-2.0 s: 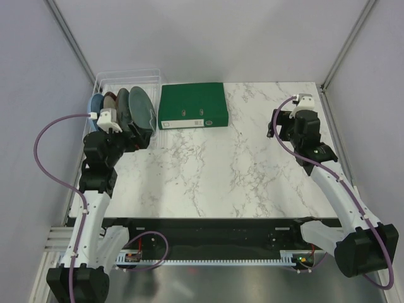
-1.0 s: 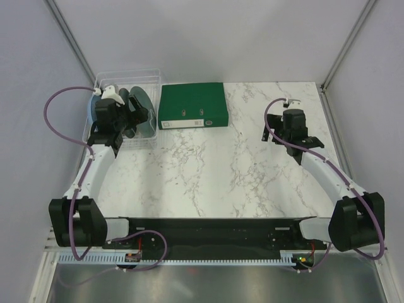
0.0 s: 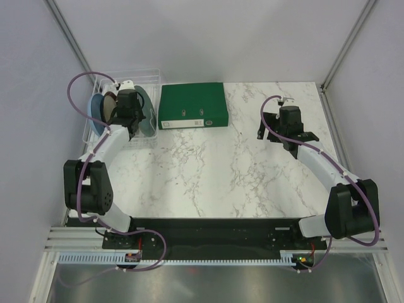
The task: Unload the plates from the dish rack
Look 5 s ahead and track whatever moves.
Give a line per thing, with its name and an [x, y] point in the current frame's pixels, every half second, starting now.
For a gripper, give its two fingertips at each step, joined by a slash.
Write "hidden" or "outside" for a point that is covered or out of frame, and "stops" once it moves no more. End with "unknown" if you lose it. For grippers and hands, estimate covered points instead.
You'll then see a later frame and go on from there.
gray-green plate: [144, 111] [143, 102] [156, 103] [186, 115] [204, 121] [213, 120] [242, 110] [258, 102] [254, 99] [253, 102] [252, 104]
robot's left gripper: [136, 112]/[136, 112] [135, 99]/[135, 99] [136, 96]/[136, 96] [179, 127]/[179, 127] [191, 123]/[192, 123] [189, 128]/[196, 125] [169, 115]/[188, 111] [149, 106]/[172, 103] [143, 105]/[166, 103] [141, 108]/[164, 106] [127, 110]/[150, 105]
robot's right gripper: [259, 132]/[278, 134] [257, 132]/[276, 134] [242, 126]/[258, 127] [228, 124]/[240, 125] [219, 127]/[228, 128] [225, 125]/[225, 125] [267, 112]/[268, 112] [271, 106]/[271, 106] [265, 104]/[266, 105] [261, 108]/[267, 114] [269, 113]/[280, 121]

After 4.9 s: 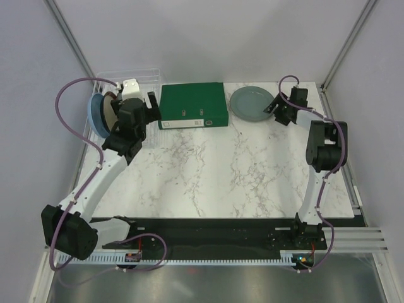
glossy dark teal plate: [126, 112] hidden [126, 112] [127, 112] [128, 111] [127, 104] [140, 101] [175, 117] [197, 116] [206, 120] [233, 113]
robot's left gripper: [130, 110]/[153, 105] [115, 110]/[137, 104] [106, 113]/[127, 107] [115, 112]/[123, 109] [118, 111]/[118, 111] [113, 101]/[114, 101] [117, 91]/[117, 91] [158, 116]/[158, 116] [181, 118]/[181, 118] [186, 124]/[186, 124] [174, 118]/[187, 114]
robot's right gripper: [266, 111]/[276, 119] [277, 120]/[290, 128] [279, 118]/[293, 124] [277, 121]/[291, 127] [276, 124]/[289, 130] [272, 124]/[285, 130] [258, 124]/[272, 129] [230, 119]/[241, 120] [219, 121]/[229, 122] [219, 119]/[219, 119] [232, 117]/[232, 117]

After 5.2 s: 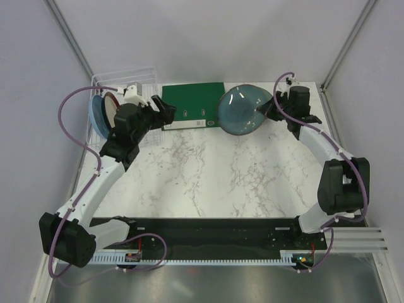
glossy dark teal plate: [245, 110] [254, 100] [255, 98] [255, 99] stops
robot's left gripper: [158, 112]/[175, 107] [137, 105]/[159, 101] [135, 106]/[157, 102] [133, 108]/[155, 103] [129, 109]/[151, 105] [103, 110]/[125, 104] [95, 115]/[116, 108] [93, 115]/[112, 109] [88, 107]/[109, 100] [94, 111]/[114, 104] [103, 113]/[110, 111]
robot's right gripper: [259, 109]/[259, 109] [267, 96]/[267, 96] [269, 98]/[269, 99] [264, 103]/[271, 108] [273, 104]/[284, 108] [276, 105]/[288, 109] [271, 109]/[284, 112] [267, 117]/[279, 120] [263, 121]/[275, 124] stops

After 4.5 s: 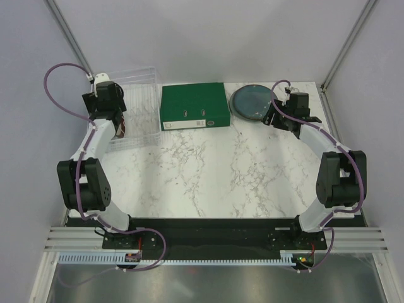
cream plate with red rim: [114, 115] [114, 114] [116, 112] [116, 110] [114, 108] [104, 101] [116, 96] [156, 111] [179, 120] [188, 126] [194, 124]
light blue plate: hidden hidden [99, 117] [97, 118] [93, 119] stops
white wire dish rack: [124, 109] [124, 108] [123, 108] [121, 109] [117, 109] stops
robot's left gripper: [95, 111]/[114, 105] [104, 112]/[110, 111] [108, 109]/[112, 109] [105, 107]/[109, 107] [101, 104]/[105, 103] [85, 96]/[89, 96] [100, 93]/[104, 92] [144, 105]/[149, 104] [162, 116]/[166, 115] [172, 121]/[174, 120] [175, 118]/[180, 117]
robot's right gripper: [262, 120]/[274, 123] [262, 123]/[273, 126] [261, 124]/[273, 127] [261, 125]/[272, 128] [262, 124]/[273, 127] [261, 124]/[272, 127] [256, 122]/[266, 125] [226, 115]/[234, 115] [206, 123]/[212, 123] [202, 126]/[204, 126] [207, 126]/[207, 126]

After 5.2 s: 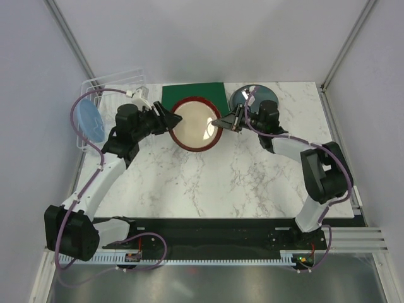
cream plate with red rim: [196, 124] [231, 103] [251, 94] [255, 94] [256, 97] [258, 101] stops
light blue plate: [91, 121] [91, 121] [91, 121] [91, 121] [91, 121] [91, 121] [91, 121] [91, 121] [91, 120] [90, 119] [89, 109]
robot's left gripper: [172, 120]/[181, 117] [151, 114]/[166, 110] [126, 108]/[147, 104] [120, 110]/[142, 105] [116, 110]/[138, 105] [101, 109]/[125, 102] [71, 115]/[95, 106] [65, 118]/[86, 111] [71, 121]/[90, 116] [81, 120]/[81, 120] [76, 112]/[77, 112]
robot's right gripper: [214, 123]/[214, 123] [256, 101]/[256, 101] [269, 98]/[269, 98] [270, 98]/[270, 98] [266, 97]/[274, 103] [269, 99]/[282, 105] [273, 103]/[286, 107] [265, 107]/[279, 110] [263, 106]/[276, 109] stops

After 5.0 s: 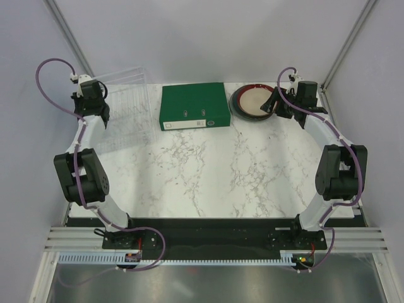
light blue plate: [89, 110] [84, 96] [130, 87] [171, 103] [199, 110] [244, 78] [255, 88] [259, 97] stops
robot's left gripper: [76, 113]/[77, 113] [69, 104]/[70, 104] [113, 95]/[114, 95] [171, 116]/[172, 116] [175, 118]/[182, 116] [150, 118]/[167, 115] [147, 124]/[167, 122] [147, 127]/[167, 125] [148, 130]/[168, 129] [141, 130]/[162, 129] [131, 134]/[153, 133]
robot's right gripper: [262, 107]/[274, 111] [259, 108]/[271, 111] [235, 103]/[246, 103] [211, 111]/[220, 110] [209, 114]/[211, 114] [258, 82]/[260, 82] [263, 95]/[265, 96] [262, 95]/[277, 102] [269, 96]/[286, 101] [268, 111]/[289, 114] [267, 126]/[289, 127]

